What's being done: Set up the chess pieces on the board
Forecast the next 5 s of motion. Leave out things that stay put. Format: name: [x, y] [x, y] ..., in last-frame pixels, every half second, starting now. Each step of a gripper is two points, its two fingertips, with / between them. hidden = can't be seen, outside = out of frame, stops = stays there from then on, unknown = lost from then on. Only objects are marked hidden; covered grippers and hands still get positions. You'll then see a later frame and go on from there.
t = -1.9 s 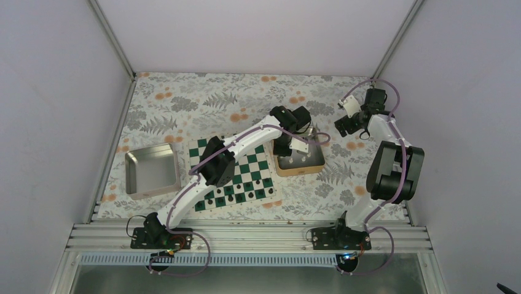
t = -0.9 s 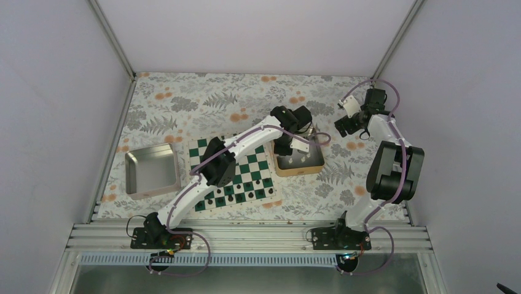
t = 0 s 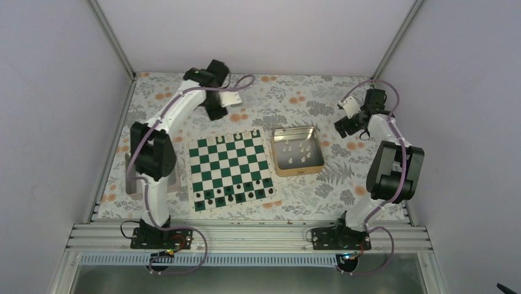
robot's left gripper: [222, 115]/[222, 116] [204, 140]/[204, 140] [197, 142]/[198, 143] [194, 142]/[195, 143] [194, 142]/[195, 143] [194, 128]/[198, 133] [277, 98]/[279, 107] [303, 117]/[304, 126] [314, 136]/[314, 144] [313, 140]/[313, 148] [311, 144]/[311, 151]

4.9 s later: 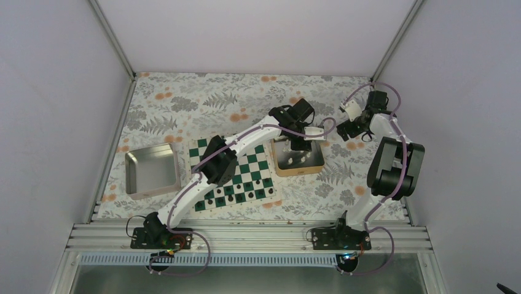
robot's left gripper: [311, 144]/[311, 151] [312, 143]/[312, 150] [309, 146]/[309, 153] [309, 148]/[309, 151] [309, 146]/[309, 149] [309, 137]/[309, 139] [276, 119]/[276, 122] [225, 123]/[226, 125] [207, 131]/[209, 133] [200, 136]/[202, 137] [201, 139]/[203, 141]

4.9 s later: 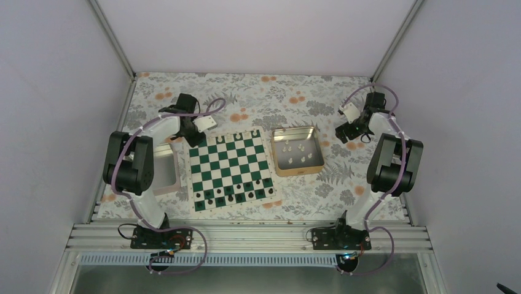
robot's left gripper: [201, 138]/[202, 140] [202, 141]/[203, 143] [202, 140]/[204, 142] [202, 139]/[204, 141] [202, 140]/[204, 143] [201, 138]/[204, 143] [212, 103]/[215, 110] [287, 116]/[287, 124] [286, 145]/[286, 150] stops

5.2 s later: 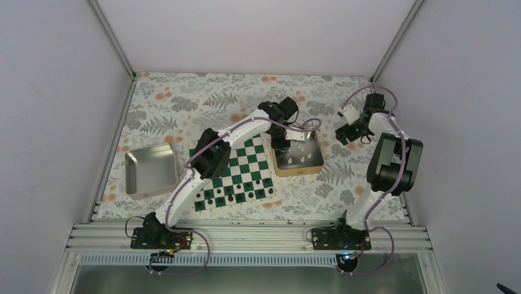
white pawn: [283, 149] hidden hidden hidden hidden hidden hidden hidden [195, 152] stops
robot's left gripper: [287, 145]/[287, 151] [287, 147]/[287, 147] [291, 143]/[291, 143] [262, 136]/[262, 136] [221, 144]/[221, 144] [205, 149]/[205, 149] [197, 150]/[197, 150] [196, 149]/[196, 149] [195, 148]/[197, 151] [218, 111]/[222, 120] [288, 122]/[288, 132]

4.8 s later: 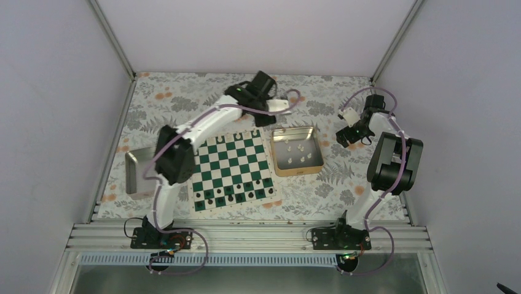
robot's left gripper: [274, 114]/[275, 123] [292, 132]/[292, 140] [289, 141]/[289, 149] [288, 139]/[289, 147] [288, 139]/[288, 147] [289, 134]/[289, 143] [288, 133]/[288, 141] [286, 132]/[286, 140] [287, 135]/[287, 142] [287, 135]/[287, 142] [288, 137]/[288, 138]

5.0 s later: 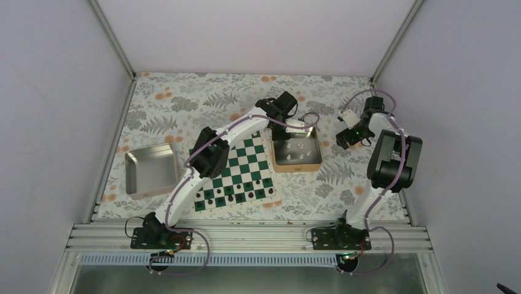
robot's left gripper: [288, 137]/[288, 138] [286, 135]/[286, 135] [249, 128]/[249, 128] [207, 142]/[207, 142] [206, 149]/[206, 150] [203, 150]/[203, 150] [204, 149]/[205, 150] [204, 135]/[207, 140] [265, 110]/[267, 118] [294, 135]/[294, 142] [292, 141]/[292, 146]

